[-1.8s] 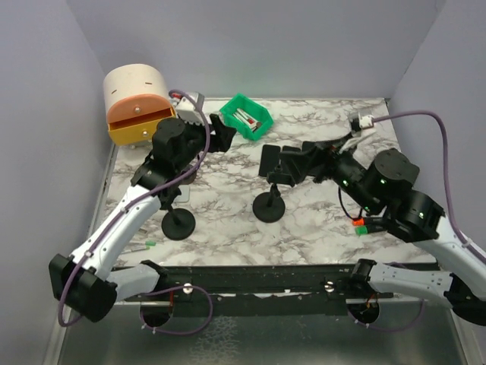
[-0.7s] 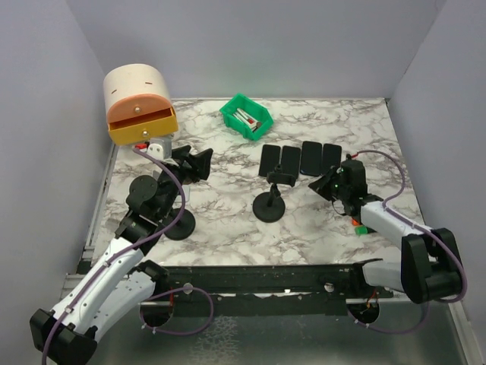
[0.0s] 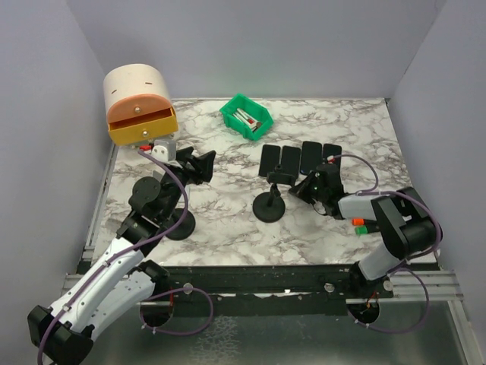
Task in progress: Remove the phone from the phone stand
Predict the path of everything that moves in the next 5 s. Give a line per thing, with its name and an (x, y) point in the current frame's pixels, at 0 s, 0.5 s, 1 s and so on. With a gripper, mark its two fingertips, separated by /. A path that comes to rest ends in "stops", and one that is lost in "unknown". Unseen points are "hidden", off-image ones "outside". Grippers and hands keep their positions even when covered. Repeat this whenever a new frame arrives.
robot's right gripper: (291, 190)/(291, 190) (289, 181)/(290, 181) (287, 175)/(287, 175) (277, 176)/(278, 176) (270, 183)/(270, 183) (268, 184)/(268, 184) (267, 178)/(267, 178) (266, 174)/(266, 174) (273, 164)/(273, 165) (303, 168)/(317, 174) (287, 202)/(302, 194)

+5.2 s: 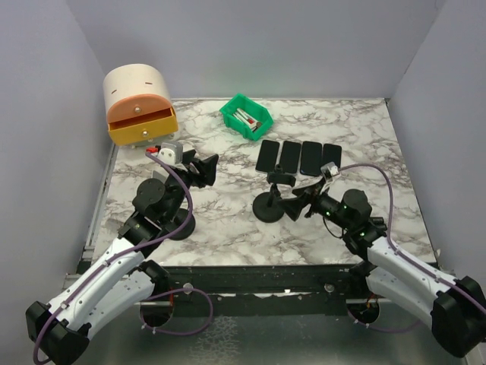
black round-base phone stand: (272, 196) (272, 196) (268, 196) (258, 196) (242, 182) (225, 163) (216, 157) (213, 161) stops
robot's left gripper: (196, 150)/(217, 154) (196, 150)/(217, 154) (196, 150)/(217, 154) (195, 149)/(216, 154) (187, 149)/(209, 152) (177, 149)/(199, 150) stops
robot's right gripper: (278, 201)/(292, 190) (269, 191)/(283, 185) (266, 189)/(274, 185) (260, 188)/(262, 186) (237, 179)/(240, 175) (218, 152)/(221, 149) (211, 151)/(214, 148) (207, 155)/(210, 152) (205, 157)/(212, 150) (203, 158)/(215, 148) (202, 157)/(220, 145)

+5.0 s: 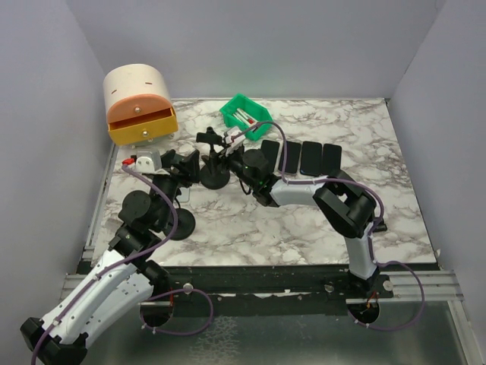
robot's left gripper: (175, 149)/(197, 149) (176, 149)/(198, 150) (179, 149)/(201, 150) (180, 151)/(210, 151) (186, 139)/(208, 137) (191, 140)/(201, 138) (184, 142)/(192, 140) (141, 155)/(169, 140) (131, 167)/(157, 147) (124, 120)/(156, 106) (167, 98)/(201, 93)
robot's right gripper: (202, 157)/(220, 145) (212, 157)/(232, 144) (233, 177)/(255, 163) (269, 182)/(294, 177) (285, 188)/(307, 183) (284, 192)/(307, 187) (287, 193)/(310, 188) (298, 185)/(323, 188) (301, 173)/(327, 177) (306, 124)/(338, 126) (282, 96)/(318, 99)

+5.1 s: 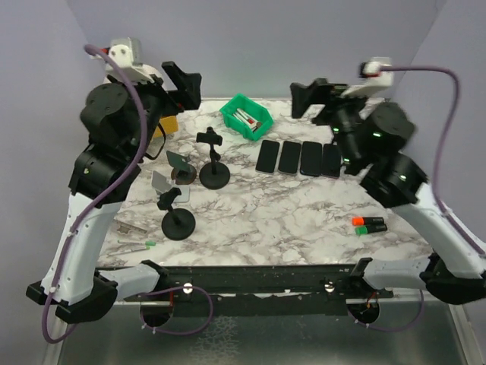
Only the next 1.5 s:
robot's left gripper: (160, 77)/(196, 73) (149, 66)/(186, 64) (146, 69)/(183, 67) (149, 73)/(185, 70)
robot's right gripper: (293, 84)/(330, 84) (370, 89)/(405, 86) (370, 87)/(406, 91) (354, 90)/(390, 90)

